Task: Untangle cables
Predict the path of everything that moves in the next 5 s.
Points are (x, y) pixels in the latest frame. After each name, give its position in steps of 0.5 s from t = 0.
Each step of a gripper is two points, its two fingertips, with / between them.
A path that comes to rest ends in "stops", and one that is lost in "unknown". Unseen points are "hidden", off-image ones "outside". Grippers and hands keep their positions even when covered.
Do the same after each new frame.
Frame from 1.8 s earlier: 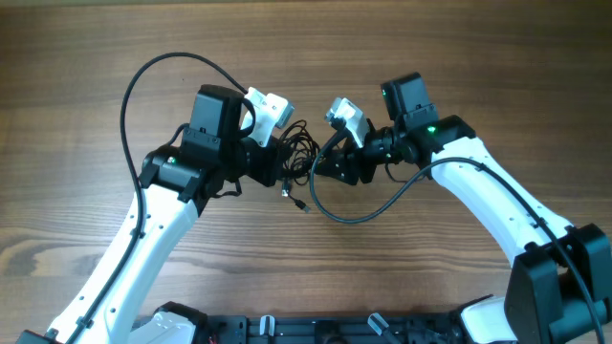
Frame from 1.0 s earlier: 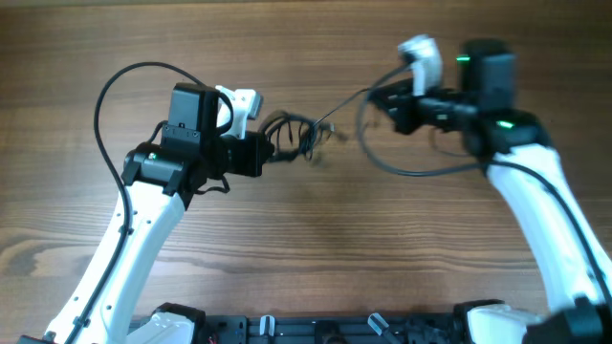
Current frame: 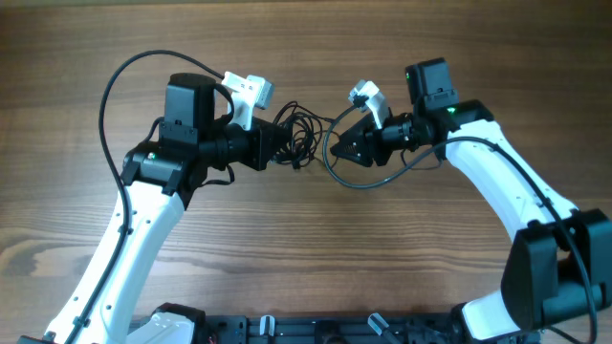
black USB cable: (302, 135) (317, 147) (319, 147) (309, 136) (303, 133) (310, 137) (319, 136) (328, 132) (337, 128) (363, 128) (398, 110)
long black cable: (297, 137) (312, 147) (315, 147) (307, 137) (301, 134) (307, 138) (311, 135) (314, 128) (318, 122) (356, 124) (395, 108)
short black cable: (297, 137) (311, 147) (313, 147) (306, 139) (300, 136) (306, 139) (310, 135) (313, 129) (317, 122) (356, 125) (395, 108)
robot's left gripper: (290, 134)/(290, 134) (306, 134)/(306, 134) (278, 119)/(278, 119) (301, 134)/(301, 134) (295, 131)/(295, 131) (304, 137)/(304, 137) (309, 143)/(310, 143) (281, 129)/(281, 129) (314, 119)/(314, 119) (352, 126)/(352, 126) (324, 135)/(348, 122)
robot's right gripper: (332, 150)/(341, 139) (326, 128)/(326, 127) (414, 97)/(427, 94) (334, 119)/(345, 110) (329, 116)/(337, 123) (316, 106)/(327, 115) (306, 85)/(306, 85) (392, 78)/(393, 80) (396, 116)/(415, 126) (365, 129)/(373, 120) (408, 108)/(408, 109)

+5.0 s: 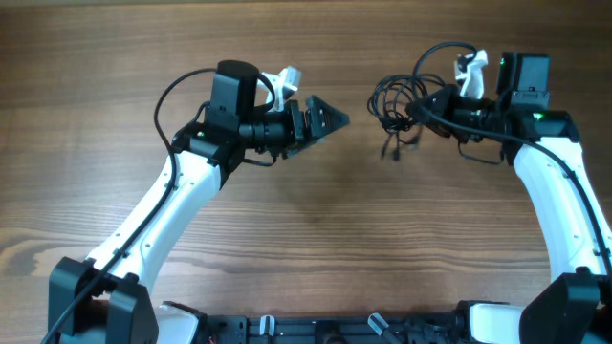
black USB cable: (398, 110) (397, 134) (396, 158) (397, 154) (397, 143) (395, 136) (389, 133) (396, 127) (395, 127) (391, 127) (385, 126)
long black cable: (395, 108) (393, 131) (391, 153) (390, 150) (388, 140) (384, 134) (378, 135) (386, 130) (386, 129) (381, 130) (376, 131)
short black cable: (395, 108) (393, 129) (391, 151) (391, 148) (390, 139) (388, 132) (383, 129) (390, 123) (391, 123) (385, 123) (380, 123)
robot's left gripper: (324, 135)/(348, 122) (372, 143)/(391, 150) (376, 150)/(377, 151) (287, 140)/(287, 140) (215, 128)/(221, 118) (308, 123)/(337, 137) (279, 122)/(325, 121) (311, 121)/(347, 130) (293, 101)/(340, 96) (305, 97)/(343, 100) (280, 124)/(319, 144)
robot's right gripper: (408, 108)/(408, 109) (402, 149)/(403, 149) (396, 157)/(397, 158) (411, 156)/(411, 157) (450, 149)/(450, 149) (414, 120)/(414, 120) (392, 127)/(392, 127) (404, 118)/(404, 119) (406, 114)/(406, 114) (410, 95)/(409, 96) (407, 92)/(406, 95)

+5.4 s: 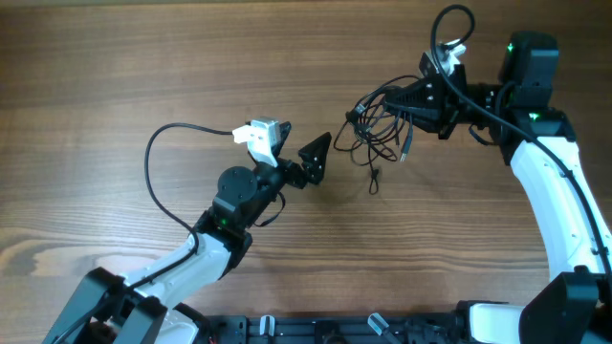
black USB cable: (381, 126) (378, 128) (382, 129) (391, 129) (354, 131) (297, 131) (272, 138) (273, 157) (273, 158) (290, 162) (336, 157)
long black cable: (372, 132) (370, 135) (370, 137) (371, 140) (338, 140) (292, 141) (268, 148) (274, 171) (274, 172) (291, 174) (330, 168)
short black cable: (375, 122) (372, 124) (372, 127) (373, 131) (341, 131) (295, 132) (270, 136) (268, 152) (268, 153) (286, 157) (330, 156)
robot's left gripper: (291, 124)/(329, 135) (303, 113)/(340, 125) (308, 110)/(336, 118) (307, 117)/(307, 117) (295, 111)/(295, 111) (293, 96)/(293, 96) (253, 97)/(253, 97) (229, 199)/(250, 166) (187, 148)/(218, 123) (227, 166)/(251, 145) (314, 178)/(327, 175)
robot's right gripper: (386, 101)/(385, 105) (378, 105)/(377, 109) (362, 114)/(362, 118) (433, 87)/(434, 87) (418, 117)/(451, 134) (337, 137)/(358, 127) (431, 114)/(431, 114) (368, 135)/(391, 132) (264, 207)/(281, 189) (289, 170)/(290, 170) (323, 147)/(323, 146)

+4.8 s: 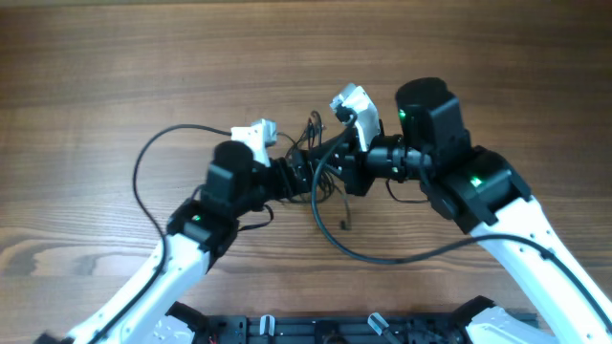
black USB cable: (316, 164) (367, 145) (378, 140) (379, 141) (388, 129) (379, 124) (343, 146) (340, 148) (337, 151) stops
long black cable: (316, 174) (352, 160) (361, 157) (363, 159) (337, 151) (288, 149) (269, 166) (268, 172) (268, 177) stops
short black cable: (313, 162) (357, 147) (365, 143) (365, 146) (339, 134) (288, 126) (268, 144) (267, 151) (267, 159) stops
robot's left gripper: (290, 160)/(322, 156) (265, 171)/(273, 165) (329, 143)/(359, 147) (370, 117)/(395, 127) (369, 139)/(369, 139) (255, 129)/(256, 129) (246, 130)/(260, 133) (214, 132)/(261, 121) (217, 135)/(263, 123) (242, 139)/(286, 138) (241, 137)/(285, 136)
robot's right gripper: (310, 154)/(310, 153) (441, 71)/(442, 71) (402, 94)/(402, 94) (395, 106)/(396, 106) (462, 77)/(463, 77) (563, 117)/(573, 128) (361, 109)/(394, 98) (301, 134)/(311, 145) (289, 133)/(289, 134) (305, 126)/(317, 139) (294, 124)/(301, 138)

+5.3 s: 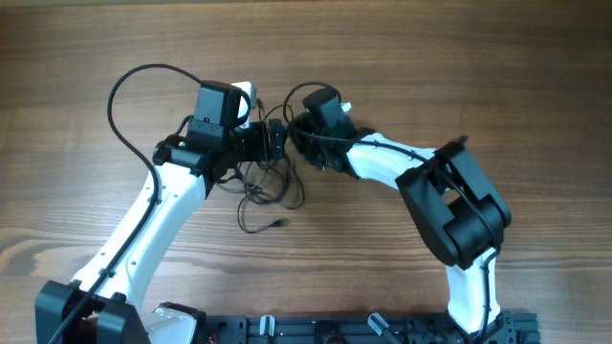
black USB cable: (335, 151) (314, 158) (325, 156) (406, 157) (471, 158) hidden hidden hidden hidden hidden hidden
long black cable: (267, 179) (292, 189) (295, 190) (266, 178) (246, 167) (259, 164) (267, 164) (268, 166) (268, 167) (282, 160) (286, 158)
short black cable: (265, 164) (296, 170) (304, 174) (272, 161) (249, 151) (261, 149) (268, 148) (269, 148) (269, 149) (286, 151) (291, 152)
robot's left gripper: (241, 137)/(285, 136) (262, 146)/(304, 149) (302, 146)/(302, 146) (132, 165)/(133, 165) (170, 153)/(170, 153) (215, 139)/(215, 139) (238, 143)/(238, 143) (247, 129)/(247, 129) (252, 119)/(252, 119) (253, 145)/(271, 123) (269, 164)/(289, 159)
robot's right gripper: (291, 132)/(291, 132) (317, 129)/(317, 129) (324, 123)/(324, 123) (587, 103)/(588, 104) outside outside outside (480, 96)/(512, 119) (278, 161)/(292, 121) (296, 98)/(296, 98) (295, 99)/(296, 99)

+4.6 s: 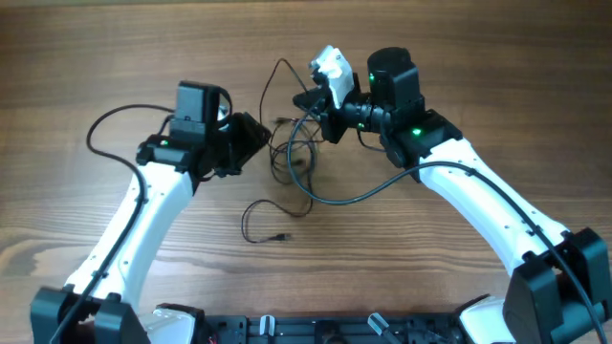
long black cable: (286, 158) (286, 158) (375, 89) (396, 114) (415, 128) (424, 101) (433, 74) hidden hidden hidden (580, 88)
short black cable: (291, 152) (291, 152) (293, 144) (289, 140) (290, 136) (316, 134) (341, 132) (392, 114) (449, 91) (461, 86) (461, 86)
robot's left gripper: (252, 150)/(270, 134) (271, 163)/(285, 160) (255, 161)/(255, 161) (218, 167)/(221, 165) (229, 168)/(232, 167) (219, 170)/(243, 156) (216, 170)/(245, 154) (249, 160)/(275, 146) (269, 163)/(302, 153) stops
robot's right gripper: (295, 100)/(296, 99) (296, 98)/(296, 98) outside outside (491, 64)/(511, 69) (430, 149)/(466, 154) (483, 68)/(484, 68) outside outside outside outside

